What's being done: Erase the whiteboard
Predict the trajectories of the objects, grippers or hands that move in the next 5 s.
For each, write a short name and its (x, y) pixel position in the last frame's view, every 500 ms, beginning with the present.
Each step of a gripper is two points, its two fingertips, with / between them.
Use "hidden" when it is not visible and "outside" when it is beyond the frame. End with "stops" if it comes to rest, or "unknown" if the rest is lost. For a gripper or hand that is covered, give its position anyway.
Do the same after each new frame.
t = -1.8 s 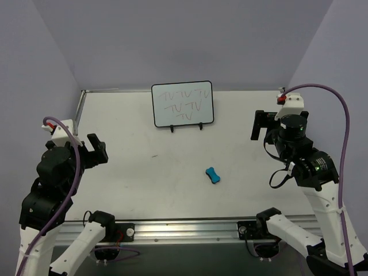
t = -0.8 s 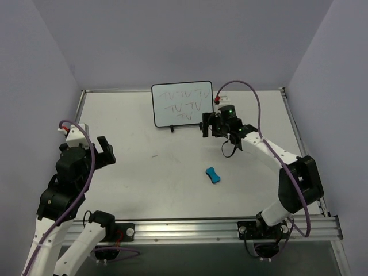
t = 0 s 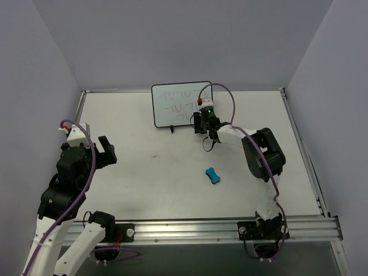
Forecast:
black-framed whiteboard: (183, 104) (183, 104) (189, 114) (195, 125) (197, 128) (197, 128) (197, 128) (197, 128) (196, 125) (194, 115) (176, 119)
wire stand with black feet: (185, 112) (185, 112) (190, 122) (197, 133) (199, 137) stops
robot's left gripper: (89, 149)/(112, 145) (89, 149)/(112, 145) (97, 145)/(119, 142) (122, 117)/(139, 113) (143, 109)/(155, 107) (164, 113)/(171, 113) (174, 112)/(176, 111) (176, 111)/(176, 111) (174, 107)/(174, 107) (172, 98)/(172, 98) (151, 96)/(151, 96)
robot's right gripper: (197, 127)/(204, 126) (199, 127)/(202, 127) (205, 136)/(207, 136) (215, 151)/(217, 150) (209, 150)/(224, 148) (214, 146)/(234, 144) (215, 152)/(236, 148) (215, 153)/(235, 149) (214, 153)/(234, 149) (214, 152)/(234, 149) (206, 162)/(226, 161)

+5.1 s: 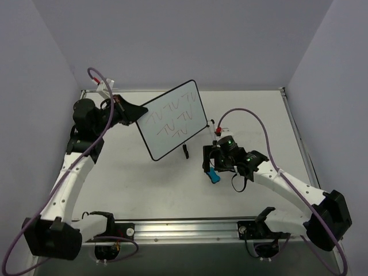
black-framed whiteboard: (172, 120) (153, 161) (151, 175) (154, 175) (154, 175) (155, 175) (155, 174) (154, 169) (153, 166) stops
blue bone-shaped eraser: (213, 175) (213, 175) (211, 175) (198, 171) (163, 166) (144, 173) (138, 176) (147, 162) (150, 155) (158, 146) (167, 140)
robot's left gripper: (146, 107)/(146, 107) (130, 149)/(130, 149) (132, 160)/(132, 160) (134, 158)/(134, 158) (134, 158)/(134, 158) (135, 159)/(135, 159) (136, 159)/(136, 159) (136, 155)/(136, 155) stops
robot's right gripper: (204, 166)/(223, 164) (205, 174)/(220, 171) (208, 176)/(215, 175) (206, 166)/(212, 165) (166, 158)/(171, 156) (137, 176)/(142, 173) (135, 177)/(140, 174) (142, 164)/(147, 162) (148, 155)/(153, 153) (149, 152)/(154, 150) (167, 140)/(171, 139)

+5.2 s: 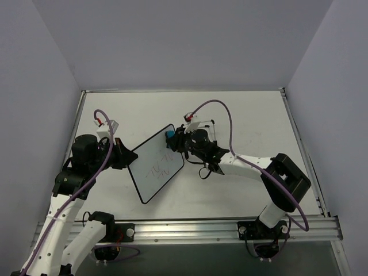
blue bone-shaped eraser: (170, 139) (154, 149) (160, 141) (166, 137) (170, 136) (160, 149) (151, 162) (155, 161) (167, 149) (171, 146) (156, 162)
robot's left gripper: (137, 155)/(137, 155) (135, 155)/(135, 155) (138, 156)/(138, 156) (136, 163)/(136, 163) (135, 165)/(135, 165) (133, 161)/(133, 161) (137, 159)/(137, 159) (137, 164)/(137, 164) stops
robot's right gripper: (167, 140)/(171, 139) (151, 151)/(155, 149) (158, 142)/(162, 140) (169, 137)/(173, 136) (167, 136)/(171, 135) (148, 155)/(151, 152) (142, 168)/(146, 165) (162, 158)/(165, 156) (166, 149)/(170, 147) (170, 146)/(173, 145) (154, 163)/(157, 160)

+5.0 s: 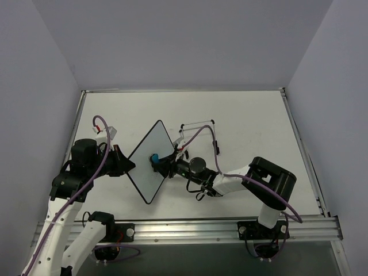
black-framed whiteboard: (151, 162) (155, 160) (158, 160) (157, 159) (157, 160) (156, 160) (157, 159) (159, 162) (161, 170) (156, 161) (163, 142)
blue bone-shaped eraser: (155, 163) (146, 174) (173, 169) (174, 164) (171, 153) (151, 175) (167, 174) (172, 165) (169, 148) hidden (256, 151)
robot's left gripper: (135, 164)/(135, 164) (137, 163)/(137, 163) (140, 162)/(140, 162) (140, 162)/(140, 162) (140, 163)/(140, 163) (139, 163)/(139, 163) (140, 162)/(140, 162) (139, 162)/(139, 162) (139, 170)/(139, 170) (134, 164)/(134, 164) (138, 148)/(138, 148)
robot's right gripper: (153, 165)/(156, 162) (145, 175)/(148, 172) (171, 170)/(175, 168) (172, 164)/(175, 162) (171, 151)/(174, 150) (149, 178)/(152, 175) (167, 175)/(170, 173) (168, 173)/(171, 171) (186, 136)/(191, 135) (254, 144)/(259, 146) (249, 148)/(266, 155)

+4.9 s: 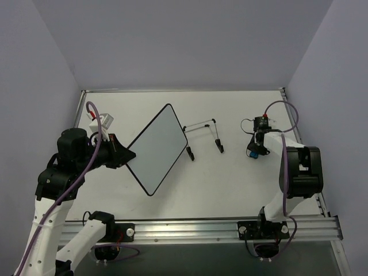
black-framed whiteboard: (156, 150) (180, 122) (196, 115) (201, 122) (202, 124) (202, 127) (201, 130) stops
robot's left gripper: (134, 153)/(134, 153) (153, 126)/(153, 126) (170, 105)/(170, 105) (179, 114)/(179, 114) (179, 113)/(179, 113) (179, 117)/(179, 117) (180, 120)/(180, 120) (176, 119)/(177, 121) (174, 118)/(178, 122) (172, 117)/(177, 123) (169, 113)/(176, 120)
robot's right gripper: (254, 151)/(259, 153) (256, 136)/(275, 146) (275, 118)/(297, 131) (269, 123)/(292, 134) (266, 124)/(289, 134) (264, 124)/(288, 134) (263, 125)/(288, 134) (263, 125)/(287, 135) stops

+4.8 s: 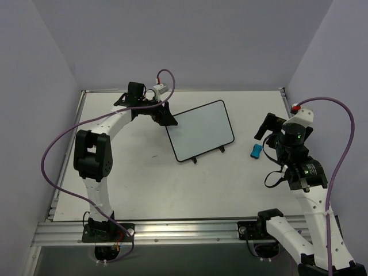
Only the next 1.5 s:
robot's left gripper: (171, 116)/(177, 123) (136, 91)/(154, 94) (75, 144)/(99, 138) (67, 156)/(92, 151)
robot's right gripper: (261, 127)/(286, 135) (262, 127)/(287, 135) (277, 128)/(306, 136) (281, 137)/(311, 144)

